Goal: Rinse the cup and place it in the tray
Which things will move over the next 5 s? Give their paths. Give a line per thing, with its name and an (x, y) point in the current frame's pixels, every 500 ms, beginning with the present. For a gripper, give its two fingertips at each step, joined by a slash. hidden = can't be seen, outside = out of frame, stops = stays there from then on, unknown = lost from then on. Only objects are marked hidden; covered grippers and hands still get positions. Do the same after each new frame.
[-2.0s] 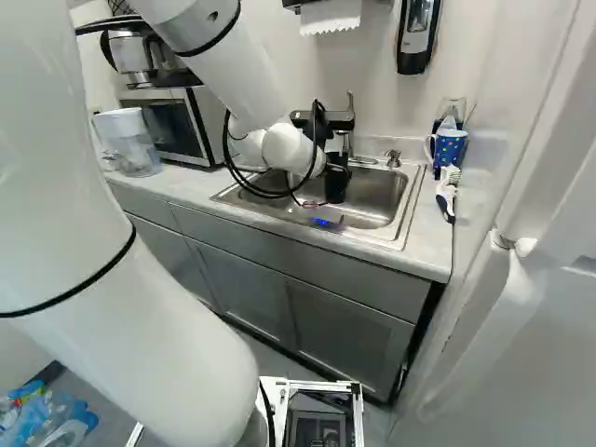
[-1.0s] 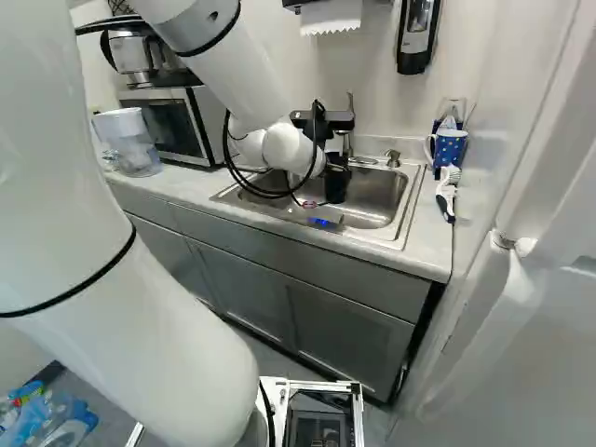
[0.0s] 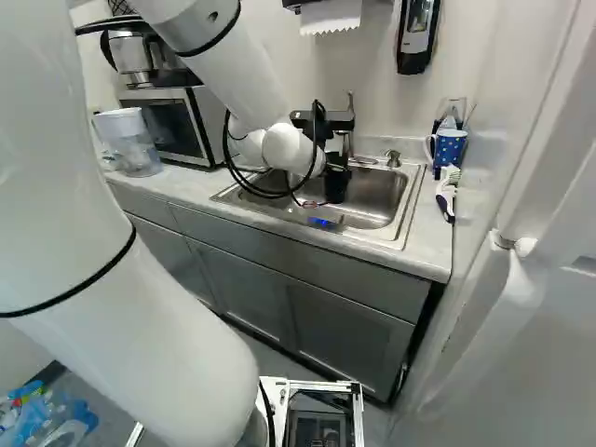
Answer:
dark blue cup: (335, 178) (335, 178) (334, 178) (328, 176) (314, 172) (300, 159) (297, 147) (295, 141) (295, 138) stops
black robot gripper: (326, 171)/(347, 174) (326, 171)/(347, 174) (325, 171)/(346, 174) (319, 170)/(340, 173) (305, 165)/(326, 168) (291, 153)/(312, 156) (287, 142)/(309, 143) (285, 135)/(308, 137) (284, 132)/(308, 134) (283, 130)/(307, 131) (284, 127)/(306, 133)

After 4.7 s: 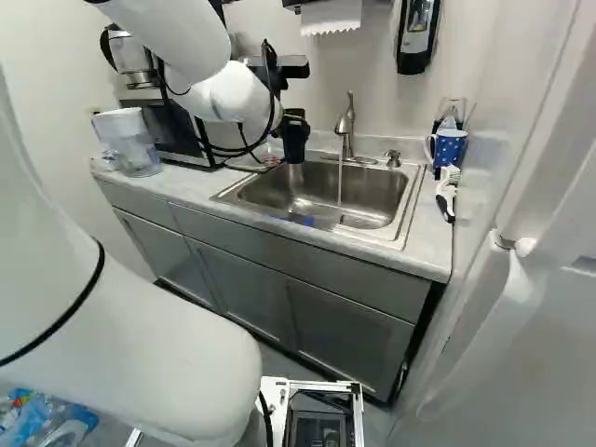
black robot gripper: (283, 129)/(307, 130) (285, 126)/(306, 135) (287, 124)/(305, 139) (291, 120)/(304, 141) (296, 118)/(303, 141) (300, 116)/(302, 141) stops

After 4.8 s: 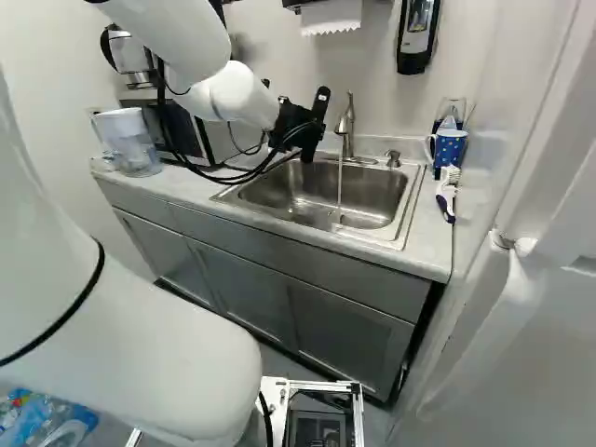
dark blue cup: (300, 128) (300, 128) (298, 129) (296, 131) (295, 133) (293, 134) (294, 135) (293, 134) (287, 128) (273, 121) (260, 118)
black robot gripper: (305, 117)/(299, 141) (302, 116)/(302, 141) (298, 118)/(303, 141) (294, 119)/(304, 141) (290, 122)/(304, 141) (286, 124)/(306, 138) (284, 127)/(307, 133) (282, 127)/(306, 129) (277, 121)/(300, 123) (264, 113)/(287, 115) (251, 111)/(274, 113)

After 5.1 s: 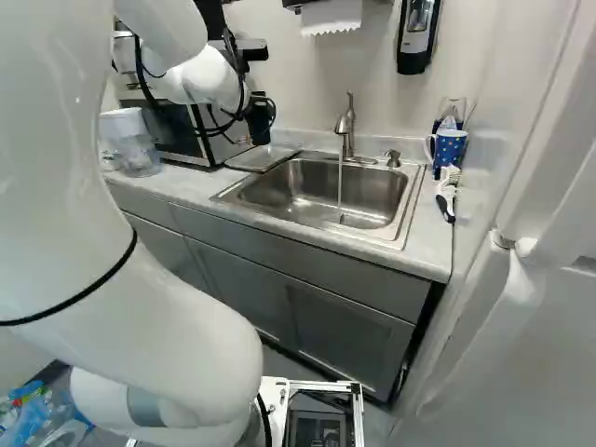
dark blue cup: (258, 118) (246, 117) (239, 122) (241, 131) (243, 139) (243, 144) stops
black robot gripper: (249, 111)/(271, 113) (237, 111)/(259, 112) (230, 115)/(251, 116) (231, 124)/(253, 126) (234, 133)/(254, 134) (232, 135)/(259, 137) (228, 131)/(263, 134) (225, 124)/(263, 127) (224, 115)/(261, 117) (228, 104)/(266, 106) (238, 92)/(276, 95)

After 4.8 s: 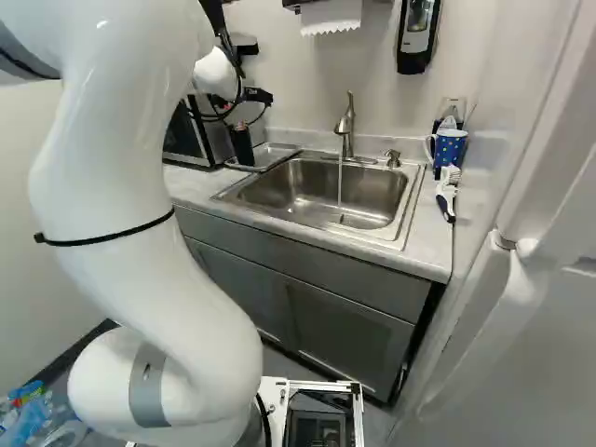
black robot gripper: (234, 97)/(272, 100) (245, 86)/(283, 88) (259, 82)/(297, 85) (273, 78)/(311, 81) (288, 74)/(326, 77) (305, 70)/(342, 73) (317, 69)/(352, 72) (321, 72)/(355, 75) (328, 75)/(356, 77) (336, 77)/(355, 79) (344, 79)/(354, 81)

